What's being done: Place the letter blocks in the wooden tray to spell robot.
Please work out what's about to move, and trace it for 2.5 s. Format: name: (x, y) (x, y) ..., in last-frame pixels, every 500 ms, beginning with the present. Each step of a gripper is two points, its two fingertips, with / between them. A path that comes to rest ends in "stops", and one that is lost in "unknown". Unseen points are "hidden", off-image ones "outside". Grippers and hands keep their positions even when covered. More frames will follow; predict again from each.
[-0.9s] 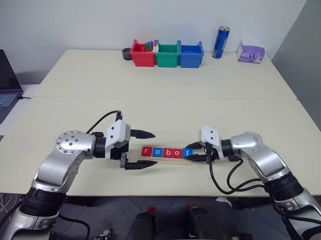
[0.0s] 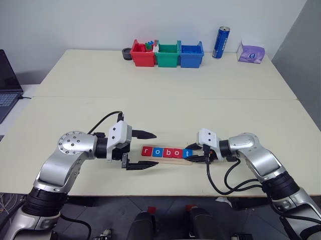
right gripper: (185, 148)/(184, 158) (192, 140)/(188, 158) (196, 147)/(196, 152) (194, 150)/(194, 152) (191, 150)/(191, 152) (191, 149)/(191, 151)

